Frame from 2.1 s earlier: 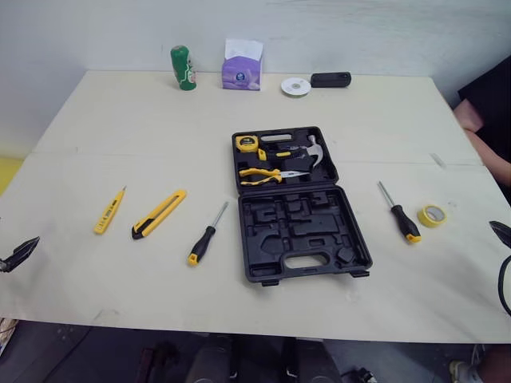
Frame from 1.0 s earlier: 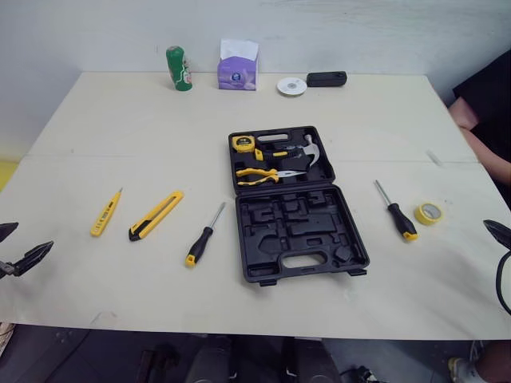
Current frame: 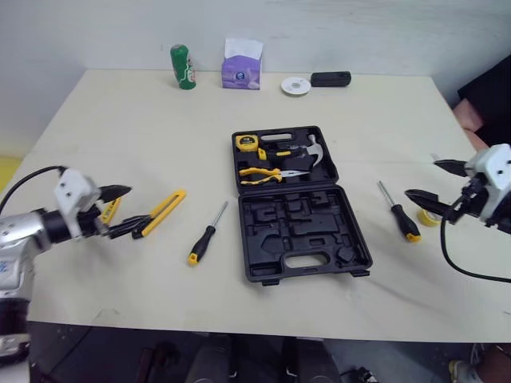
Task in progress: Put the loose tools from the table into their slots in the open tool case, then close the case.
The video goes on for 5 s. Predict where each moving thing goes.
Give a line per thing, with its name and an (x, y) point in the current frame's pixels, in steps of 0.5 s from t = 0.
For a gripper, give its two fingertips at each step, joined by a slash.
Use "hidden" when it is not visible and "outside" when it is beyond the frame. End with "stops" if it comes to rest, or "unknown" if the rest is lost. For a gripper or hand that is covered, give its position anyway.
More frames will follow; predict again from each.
black tool case: (296, 206) (300, 206) (300, 206) (301, 219) (302, 232) (303, 245) (295, 248) (296, 248) (299, 249) (298, 249) (294, 249)
black and yellow Phillips screwdriver: (401, 215) (406, 217) (406, 217) (406, 217) (407, 218) (408, 218) (406, 217) (408, 218) (411, 219) (409, 218) (402, 215)
yellow voltage tester pen: (109, 211) (114, 209) (114, 209) (115, 208) (115, 207) (116, 207) (113, 208) (115, 207) (119, 205) (116, 207) (110, 211)
left gripper: (133, 188)/(152, 217) (211, 190)/(212, 194) (235, 193)/(235, 196) (240, 200)/(240, 203) (245, 206)/(244, 210) (250, 213)/(249, 216) (241, 221)/(240, 224) (234, 215)/(234, 219) (133, 183)/(147, 206) (37, 200)/(57, 221) (0, 227)/(2, 243)
right gripper: (405, 192)/(434, 162) (374, 186)/(376, 183) (354, 189)/(355, 187) (354, 202)/(355, 200) (354, 216)/(355, 213) (354, 229)/(355, 226) (346, 233)/(347, 230) (351, 231)/(352, 228) (430, 241)/(447, 209) outside outside

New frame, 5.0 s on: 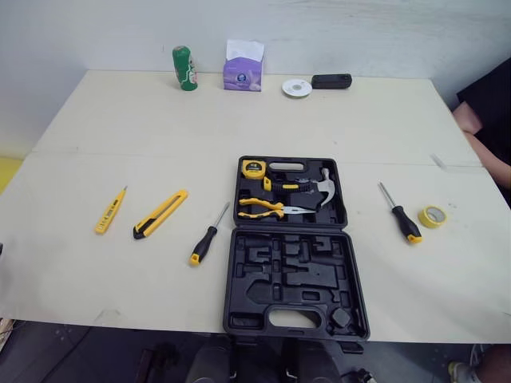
black and yellow flathead screwdriver: (208, 236) (207, 236) (208, 236) (209, 236) (213, 235) (212, 235) (209, 235) (206, 219) (219, 203) (256, 220) (292, 238)
black and yellow Phillips screwdriver: (402, 215) (400, 215) (402, 215) (403, 216) (408, 219) (407, 219) (407, 219) (409, 220) stops
yellow voltage tester pen: (110, 211) (109, 212) (110, 211) (111, 211) (116, 208) (115, 208) (114, 209) (118, 207) stops
left gripper: (0, 227)/(2, 243) (2, 213)/(42, 227) (93, 184)/(126, 200) (165, 208)/(192, 227) (192, 227)/(217, 249) (205, 228)/(221, 251) (202, 238)/(211, 248) (198, 222)/(208, 233) (210, 204)/(217, 217) (243, 217)/(245, 229) (275, 231)/(273, 242)
right gripper: outside (499, 260)/(509, 223) (422, 230)/(456, 190) (363, 264)/(376, 213) (352, 280)/(361, 226) (350, 274)/(359, 221) (352, 261)/(365, 210) (365, 257)/(380, 208) (377, 261)/(395, 213) (382, 268)/(401, 221) (386, 276)/(407, 230)

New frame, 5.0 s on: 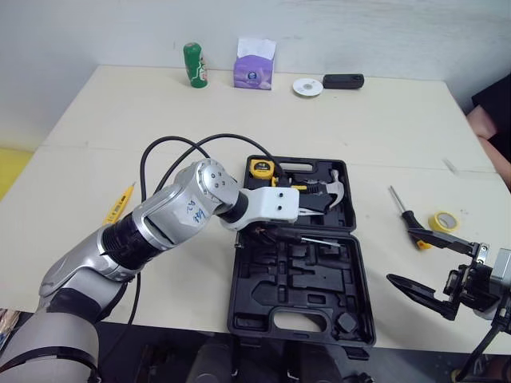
black and yellow flathead screwdriver: (292, 238) (281, 240) (286, 240) (285, 240) (283, 240) (283, 240) (283, 240) (283, 242) (283, 244) stops
left gripper: (275, 231)/(273, 242) (270, 235)/(267, 246) (275, 235)/(272, 246) (283, 226)/(280, 237) (292, 217)/(288, 227) (293, 227)/(293, 231) (291, 237)/(291, 240) (292, 239)/(291, 243) (290, 224)/(290, 227) (237, 186)/(239, 191) (107, 194)/(124, 205)
right gripper: (386, 276)/(407, 230) (370, 265)/(393, 219) (363, 257)/(386, 211) (366, 259)/(389, 213) (369, 260)/(391, 215) (368, 261)/(391, 216) (371, 262)/(395, 218) (379, 270)/(404, 226) (388, 273)/(415, 230) (411, 271)/(443, 229) (461, 285)/(488, 248)

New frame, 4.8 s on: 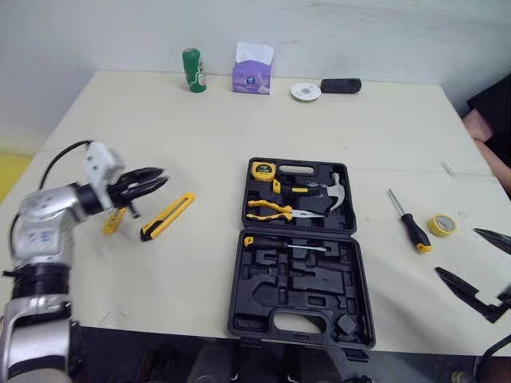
black tool case: (300, 253) (296, 252) (291, 251) stops
black and yellow flathead screwdriver: (281, 245) (276, 245) (271, 244) stops
black and yellow Phillips screwdriver: (410, 223) (406, 219) (398, 215) (398, 215) (398, 215) (401, 216) (403, 217) (403, 216) (399, 213) (341, 210) (304, 250)
yellow voltage tester pen: (119, 211) (108, 217) (102, 220) (103, 220) (102, 220) (107, 216) (109, 214) (108, 215) (107, 214) stops
left gripper: (164, 170)/(168, 178) (22, 230)/(58, 245) (2, 247)/(27, 261) (37, 217)/(76, 231) (160, 180)/(181, 213) (225, 209)/(232, 255) (266, 229)/(265, 283) (274, 238)/(268, 295) (271, 236)/(264, 292) (240, 217)/(234, 270) (218, 233)/(212, 280)
right gripper: (435, 268)/(473, 229) (501, 310)/(509, 275) outside outside (423, 274)/(460, 259) (401, 252)/(439, 235) (389, 238)/(424, 222) (394, 235)/(414, 224) (397, 229)/(409, 222) (356, 229)/(363, 211) (316, 258)/(320, 246)

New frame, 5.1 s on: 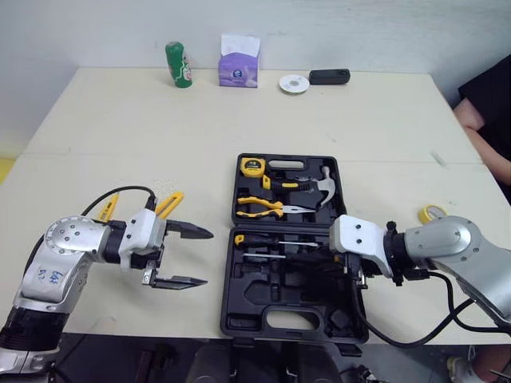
black tool case: (292, 249) (287, 247) (287, 247) (288, 247) (288, 247) (288, 247) (288, 247) (284, 247) (279, 249) (280, 249) (284, 248)
black and yellow flathead screwdriver: (273, 242) (268, 241) (268, 241) (269, 241) (269, 241) (269, 241) (269, 241) (265, 241) (259, 243) (261, 243) (265, 243)
black and yellow Phillips screwdriver: (297, 259) (310, 256) (301, 255) (304, 256) (304, 256) (304, 256) (303, 255) (298, 256) (291, 257) (293, 257) (298, 258)
yellow voltage tester pen: (104, 215) (97, 219) (97, 219) (99, 218) (99, 218) (99, 218) (99, 217) (97, 219) (91, 224) (92, 223) (96, 220)
left gripper: (214, 236)/(208, 282) (215, 240)/(210, 285) (218, 234)/(215, 279) (220, 237)/(217, 283) (220, 236)/(217, 280) (225, 234)/(222, 278) (228, 234)/(225, 277) (223, 234)/(222, 277) (218, 235)/(218, 277) (211, 229)/(212, 270) (186, 209)/(196, 247)
right gripper: (307, 264)/(311, 253) (321, 263)/(323, 251) (310, 261)/(312, 250) (316, 271)/(318, 244) (327, 268)/(330, 225) (309, 246)/(309, 240) (296, 254)/(296, 250) (290, 253)/(290, 249) (284, 254)/(284, 250) (295, 250)/(296, 246) (340, 233)/(341, 229)

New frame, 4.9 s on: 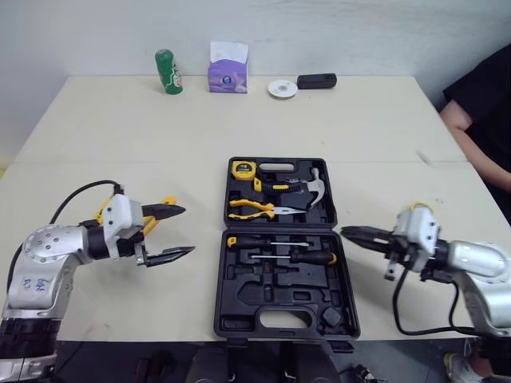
yellow voltage tester pen: (96, 220) (96, 220) (93, 222) (86, 227) (87, 227) (88, 225) (90, 223) (95, 220) (93, 226) (96, 190) (151, 179)
left gripper: (186, 209)/(196, 247) outside outside outside (54, 210)/(89, 230) (62, 215)/(96, 223) (79, 221)/(113, 227) (86, 219)/(116, 220) (91, 225)/(100, 228) (92, 189)/(104, 193) (145, 178)/(155, 188)
right gripper: (340, 233)/(341, 229) outside outside outside (418, 217)/(460, 188) (360, 220)/(390, 176) (320, 224)/(342, 173) (315, 231)/(335, 180) (312, 231)/(335, 181) (313, 232)/(333, 183) (325, 239)/(345, 190)

